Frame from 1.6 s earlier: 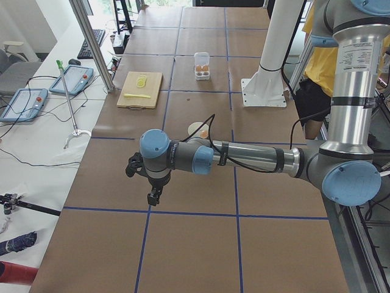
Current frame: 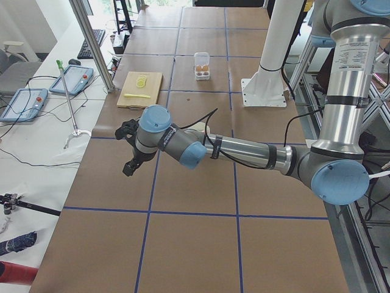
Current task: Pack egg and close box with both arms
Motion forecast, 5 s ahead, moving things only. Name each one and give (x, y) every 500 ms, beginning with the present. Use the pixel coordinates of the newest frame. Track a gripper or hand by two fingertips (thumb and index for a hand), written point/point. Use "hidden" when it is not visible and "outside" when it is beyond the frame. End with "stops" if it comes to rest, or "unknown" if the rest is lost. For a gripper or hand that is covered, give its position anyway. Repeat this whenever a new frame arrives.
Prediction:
hand on the left: outside outside outside outside outside outside outside (52, 9)/(50, 12) (56, 33)/(54, 37) (70, 52)/(69, 58) (77, 57)/(79, 61)
robot's left gripper: (131, 174)/(147, 159) (131, 155)/(149, 144) (154, 133)/(169, 123) (179, 121)/(189, 115) (191, 128)/(200, 124) (193, 136)/(203, 132) (194, 136)/(203, 132) (197, 136)/(205, 132) stops

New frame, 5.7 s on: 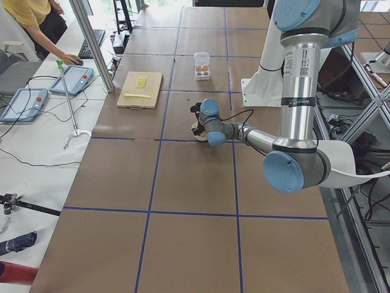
hand on the left: (79, 58)/(82, 62) (78, 58)/(81, 62) (78, 58)/(81, 62) (80, 52)/(83, 55) (83, 43)/(86, 46) (85, 35)/(89, 38) (85, 36)/(89, 38) (85, 36)/(89, 38) (83, 42)/(87, 45) (79, 52)/(83, 55) (78, 56)/(81, 60)
robot's left gripper: (198, 135)/(206, 132) (190, 121)/(198, 118) (184, 94)/(191, 90) (184, 74)/(191, 69) (193, 67)/(198, 62) (197, 69)/(202, 64) (200, 70)/(205, 65) (200, 70)/(205, 65) (199, 71)/(207, 62) (193, 68)/(202, 59) (177, 84)/(187, 74)

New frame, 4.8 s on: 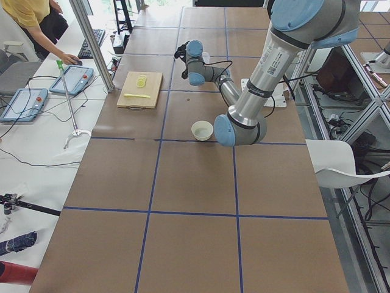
hand on the left: (77, 58)/(80, 62) (79, 52)/(82, 56) (80, 46)/(84, 50) (80, 40)/(84, 44) (77, 33)/(79, 38) (73, 26)/(75, 32) (76, 46)/(79, 50) (78, 58)/(81, 62) (77, 57)/(80, 61) (75, 48)/(78, 53) (71, 12)/(74, 17)
hand on the right: (61, 10)/(62, 14) (60, 10)/(62, 14) (60, 9)/(62, 13) (61, 8)/(63, 12) (63, 6)/(66, 9) (66, 4)/(69, 7) outside outside outside outside outside
robot's left gripper: (185, 77)/(194, 67) (159, 94)/(170, 86) (126, 145)/(142, 137) (127, 204)/(143, 188) (153, 212)/(163, 191) (154, 210)/(164, 189) (151, 207)/(162, 186) (150, 204)/(161, 183) (150, 203)/(161, 183) (151, 205)/(162, 184) (152, 207)/(163, 187)
robot's right gripper: (195, 6)/(192, 1) (196, 6)/(193, 1) (196, 7)/(194, 2) (196, 7)/(194, 2) (195, 9)/(193, 4) (197, 24)/(196, 21) (199, 45)/(199, 45) (197, 64)/(197, 64) (193, 62)/(193, 61) (191, 46)/(191, 40) (195, 23)/(193, 17)

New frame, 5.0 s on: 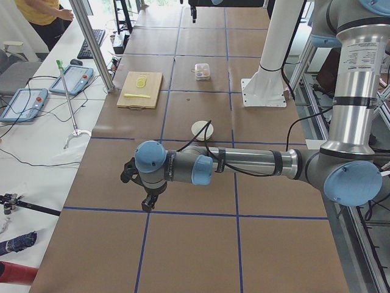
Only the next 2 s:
robot's left gripper: (152, 207)/(163, 186) (151, 211)/(163, 190) (151, 210)/(162, 190) (152, 211)/(163, 190) (160, 213)/(168, 192)
robot's right gripper: (194, 25)/(192, 18) (205, 12)/(205, 6) (209, 8)/(210, 2) (207, 5)/outside (206, 6)/outside

